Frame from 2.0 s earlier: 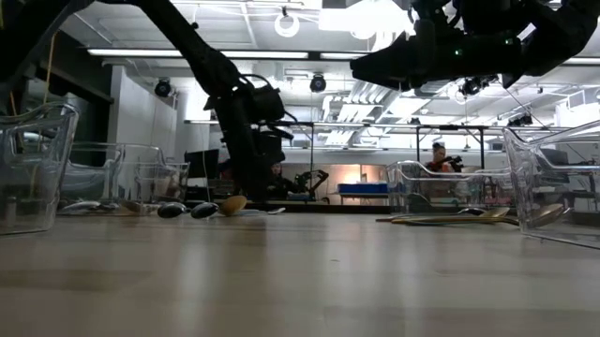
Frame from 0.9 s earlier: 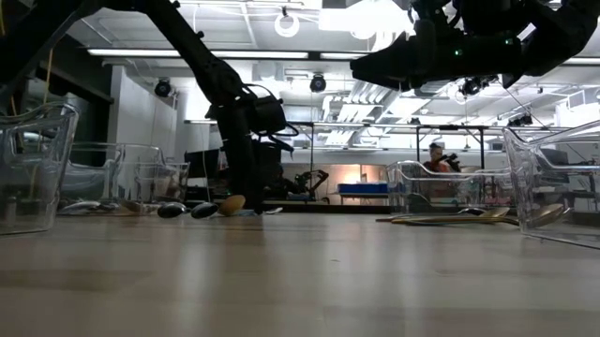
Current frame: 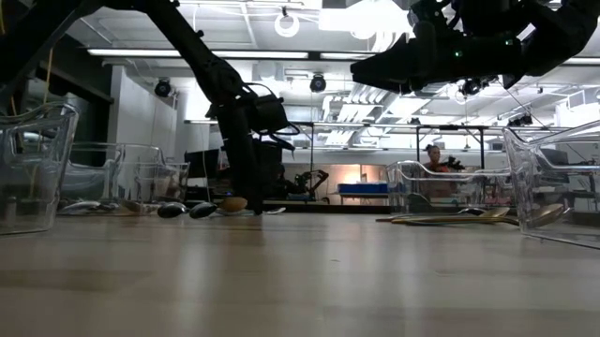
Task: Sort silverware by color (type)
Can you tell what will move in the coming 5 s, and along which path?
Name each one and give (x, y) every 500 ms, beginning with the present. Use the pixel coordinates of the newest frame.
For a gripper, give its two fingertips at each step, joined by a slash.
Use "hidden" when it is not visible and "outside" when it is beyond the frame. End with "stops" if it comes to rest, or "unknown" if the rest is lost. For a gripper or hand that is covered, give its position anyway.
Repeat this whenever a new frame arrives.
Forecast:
spoon with pale blue handle: (258, 213) (258, 213) (258, 212) (259, 212) (259, 212) (263, 211) (274, 199) (274, 183) (278, 159) (283, 107) (279, 65)
gold spoon: (232, 205) (232, 205) (233, 204) (233, 204) (233, 204) (239, 204) (252, 200) (240, 208) stops
robot's left gripper: (255, 212)/(256, 212) (256, 211)/(256, 211) (258, 210)/(258, 210) (258, 209)/(258, 209) (258, 209)/(258, 209) (265, 212)/(265, 212) (280, 198)/(280, 198) (281, 177)/(281, 177) (284, 145)/(284, 145) (288, 107)/(288, 107) (287, 27)/(287, 27)

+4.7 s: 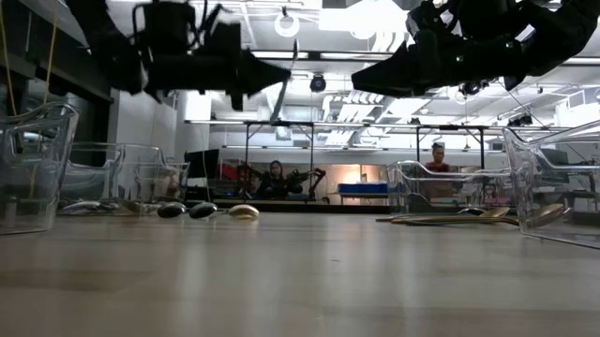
spoon with pale blue handle: (286, 81) (275, 54) (256, 44) (235, 39) (235, 39) (233, 35) (208, 38) (78, 18) hidden hidden hidden
robot's left gripper: (290, 74)/(290, 74) (285, 22)/(285, 22) (245, 35)/(245, 35) (241, 25)/(241, 25) (241, 25)/(241, 25) (241, 24)/(241, 24) (229, 21)/(229, 20) outside outside outside outside
robot's right gripper: (352, 79)/(352, 86) (350, 63)/(351, 72) (351, 43)/(351, 56) (351, 38)/(351, 55) (351, 39)/(351, 55) (351, 39)/(351, 55) (351, 40)/(351, 56) (351, 40)/(351, 56) (351, 36)/(351, 51) (352, 32)/(352, 46) (352, 29)/(352, 43)

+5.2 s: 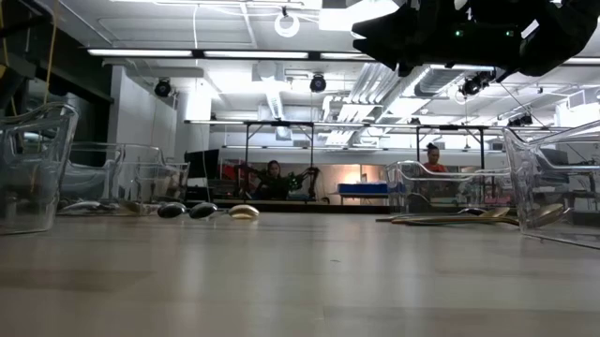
robot's left gripper: outside outside outside outside outside (192, 1)/outside outside (234, 19)/(230, 11) (234, 22)/(231, 14) stops
robot's right gripper: (352, 29)/(352, 43) (352, 29)/(352, 43) (352, 29)/(352, 43) (352, 29)/(352, 43) (352, 29)/(352, 43) (352, 30)/(352, 44) (351, 38)/(352, 51) (351, 43)/(352, 55) (350, 43)/(352, 55) (350, 49)/(351, 60) (350, 49)/(351, 60)

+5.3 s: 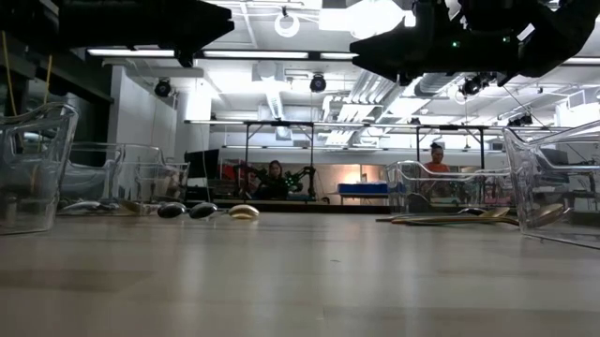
dark silver spoon: (203, 210) (203, 210) (203, 210) (203, 210) (203, 210) (203, 210) (203, 210) (203, 210) (205, 210) (218, 211) (228, 213)
robot's left gripper: (234, 25)/(232, 16) (247, 79)/(253, 74) (236, 137)/(246, 137) (222, 180)/(230, 182) (213, 169)/(217, 170) (214, 189)/(214, 189) (204, 193)/(204, 193) (200, 204)/(200, 204) (209, 205)/(209, 205) (222, 208)/(222, 208) (223, 209)/(223, 209)

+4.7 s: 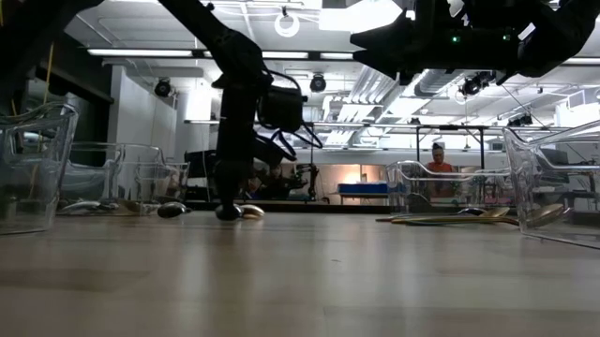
dark silver spoon: (228, 212) (228, 213) (229, 214) (229, 214) (227, 214) (224, 214) (224, 214) (224, 214) (241, 214) (250, 215) (250, 215)
robot's left gripper: (226, 209)/(226, 209) (218, 211)/(218, 211) (201, 212)/(201, 212) (210, 200)/(210, 200) (230, 205)/(230, 205) (235, 205)/(235, 205) (211, 195)/(211, 195) (202, 209)/(202, 209) (223, 212)/(223, 212) (224, 200)/(224, 200) (236, 208)/(236, 208)

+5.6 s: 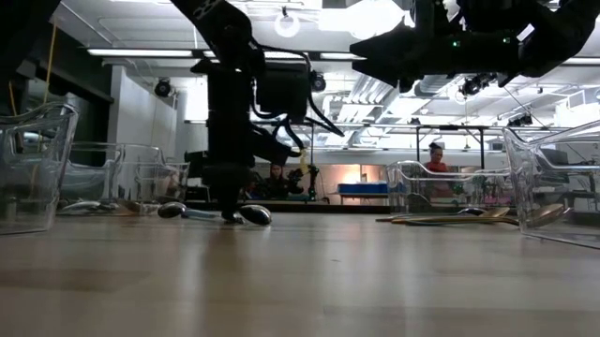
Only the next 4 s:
silver spoon with blue handle: (210, 216) (192, 218) (192, 218) (192, 218) (192, 218) (192, 218) (192, 218) (200, 210) (210, 200)
robot's left gripper: (223, 220)/(223, 220) (222, 186)/(222, 186) (188, 194)/(182, 197) (204, 202)/(184, 209) (201, 208)/(179, 213) (205, 209)/(184, 213) (201, 214)/(179, 218) (188, 226)/(173, 228) (205, 211)/(204, 211)

